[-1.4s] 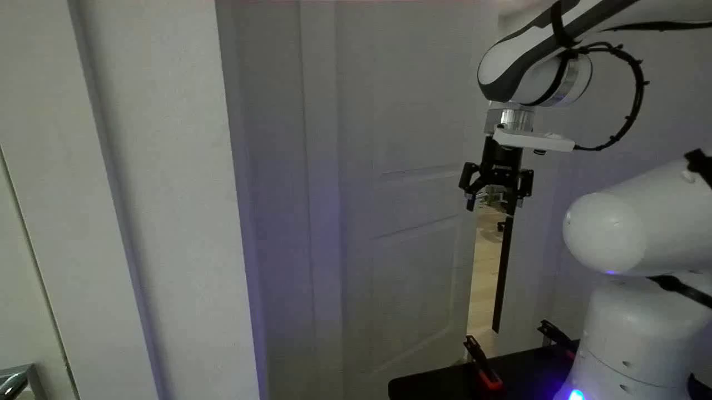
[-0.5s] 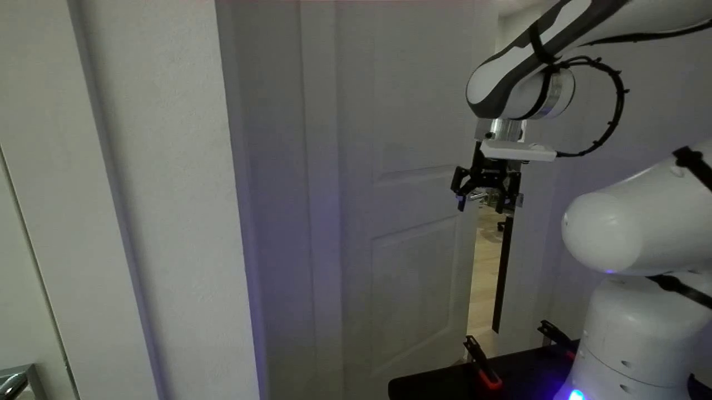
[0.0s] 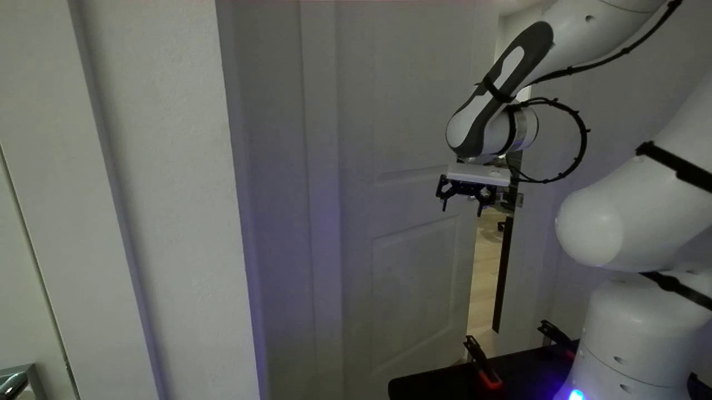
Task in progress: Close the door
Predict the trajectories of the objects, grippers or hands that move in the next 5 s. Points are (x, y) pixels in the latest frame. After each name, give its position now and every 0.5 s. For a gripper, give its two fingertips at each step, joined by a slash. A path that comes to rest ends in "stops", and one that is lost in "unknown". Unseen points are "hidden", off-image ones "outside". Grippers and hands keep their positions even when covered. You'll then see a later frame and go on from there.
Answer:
gripper: (478, 214)/(446, 210) (485, 200)/(455, 194) (492, 191)/(464, 186) (491, 188)/(465, 184) (487, 191)/(464, 186) (483, 192)/(461, 188) (484, 192)/(463, 189) (485, 195)/(463, 191) (485, 200)/(464, 196) (485, 201)/(471, 199) (481, 201)/(475, 200)

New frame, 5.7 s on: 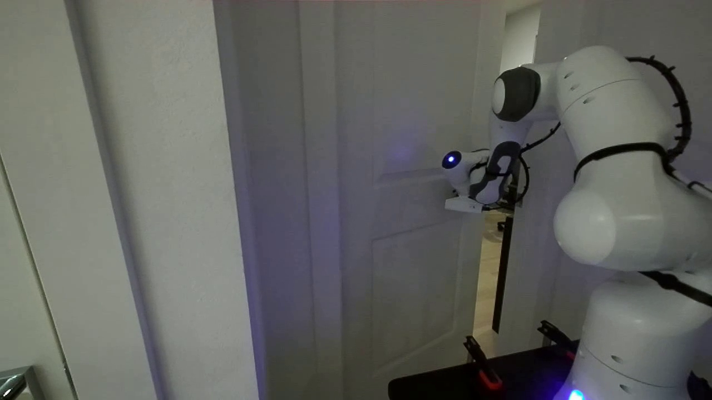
gripper: (482, 207)/(476, 207) (487, 212)/(482, 211) (492, 211)/(487, 210) (475, 227)/(469, 225) (472, 209)/(454, 205) (490, 185)/(466, 182) (502, 179)/(478, 176) (507, 184)/(483, 181) (504, 194)/(482, 189) (503, 200)/(481, 195) (501, 203)/(480, 197)

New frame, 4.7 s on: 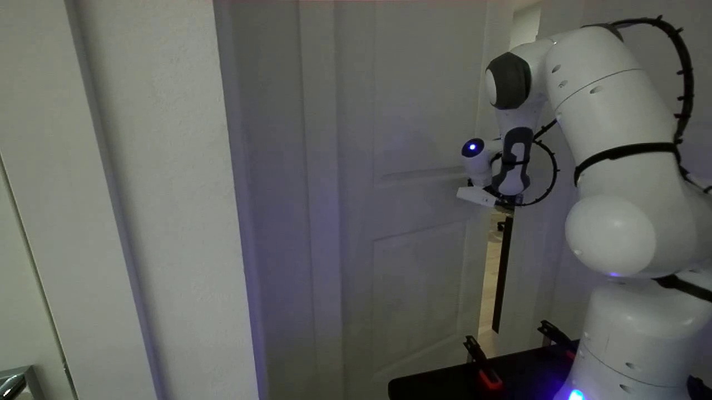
gripper: (503, 201)/(481, 195) (500, 205)/(479, 199) (499, 207)/(481, 201) (493, 205)/(487, 203) (493, 206)/(488, 204) (495, 214)/(490, 213) (500, 222)/(495, 221) (501, 233)/(495, 232) (487, 226)/(467, 221) (500, 188)/(474, 185) (517, 173)/(491, 172)

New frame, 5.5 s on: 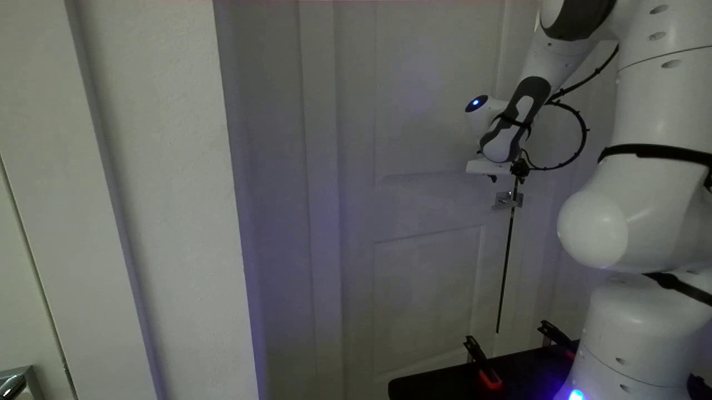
gripper: (522, 182)/(496, 181) (519, 192)/(494, 190) (519, 202)/(495, 200) (523, 208)/(499, 204) (525, 208)/(501, 204) (532, 214)/(507, 208) (530, 224)/(506, 217) (504, 219)/(480, 213) (485, 200)/(461, 196) (500, 185)/(475, 183) (513, 186)/(488, 183)

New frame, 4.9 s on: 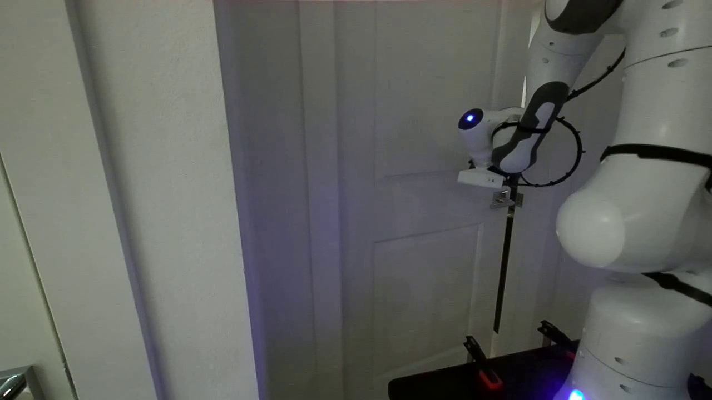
gripper: (511, 185)/(485, 182) (513, 190)/(488, 184) (511, 198)/(487, 191) (509, 205)/(486, 199) (513, 209)/(490, 203) (512, 210)/(498, 206) (509, 211)/(504, 209) (512, 215)/(508, 214) (506, 221)/(505, 221) (508, 233)/(507, 232) (494, 238)/(481, 234)

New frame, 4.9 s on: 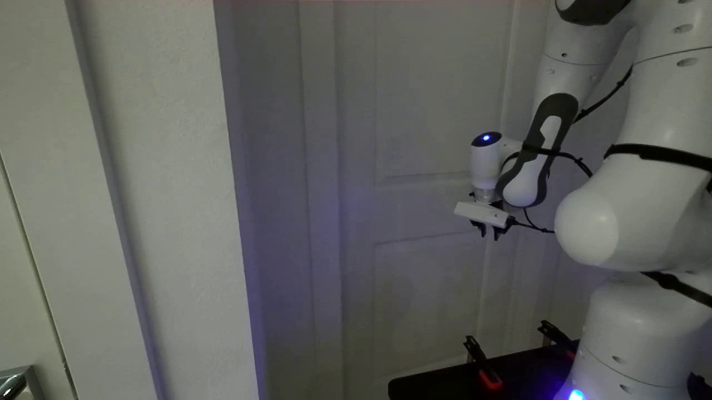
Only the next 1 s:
gripper: (496, 238)/(485, 235) (486, 226)/(458, 220) (487, 199)/(457, 196)

